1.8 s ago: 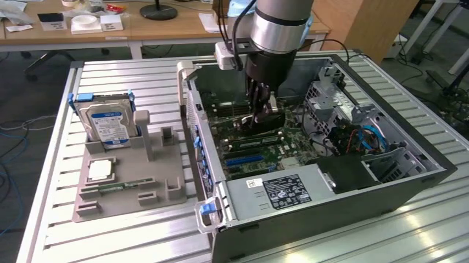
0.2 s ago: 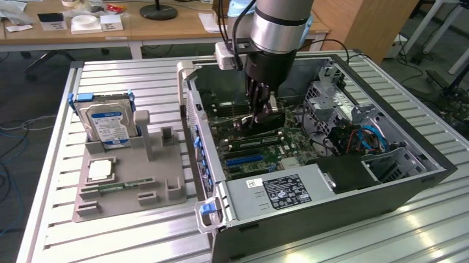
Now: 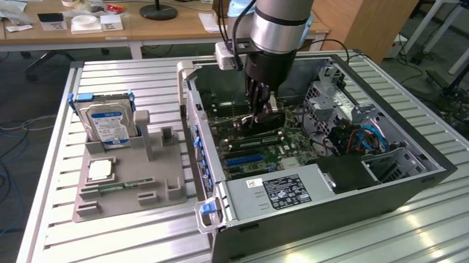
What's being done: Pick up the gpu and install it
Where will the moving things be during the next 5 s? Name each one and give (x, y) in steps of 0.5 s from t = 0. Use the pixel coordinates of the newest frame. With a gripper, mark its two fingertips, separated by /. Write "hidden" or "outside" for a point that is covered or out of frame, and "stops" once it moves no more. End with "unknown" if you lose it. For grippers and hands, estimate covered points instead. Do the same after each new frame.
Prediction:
gripper: (251, 121)/(254, 127) (251, 121)/(254, 127) (253, 121)/(255, 127) (255, 121)/(258, 126) (258, 120)/(260, 126) stops

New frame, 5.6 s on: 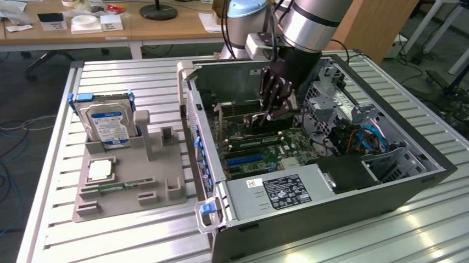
graphics card (GPU): (256, 125) (256, 125) (256, 125) (256, 125) (256, 125) (256, 127) (256, 129) (256, 131) (256, 133) (256, 135) (256, 137)
gripper: (262, 119)/(264, 125) (262, 119)/(264, 125) (262, 119)/(264, 125) (262, 119)/(264, 125) (262, 119)/(265, 125) (261, 121)/(264, 127) (261, 124)/(263, 130) (260, 126)/(263, 132) (260, 127)/(263, 132) (261, 129)/(264, 134) (261, 131)/(264, 136)

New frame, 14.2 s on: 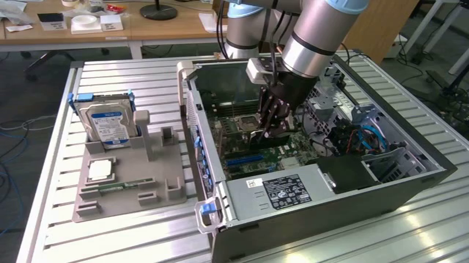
gripper: (260, 136)/(262, 142) (259, 136)/(262, 142) (259, 137)/(261, 143) (259, 139)/(262, 144) (257, 139)/(260, 145) (257, 140)/(260, 146) (256, 141)/(259, 147) stops

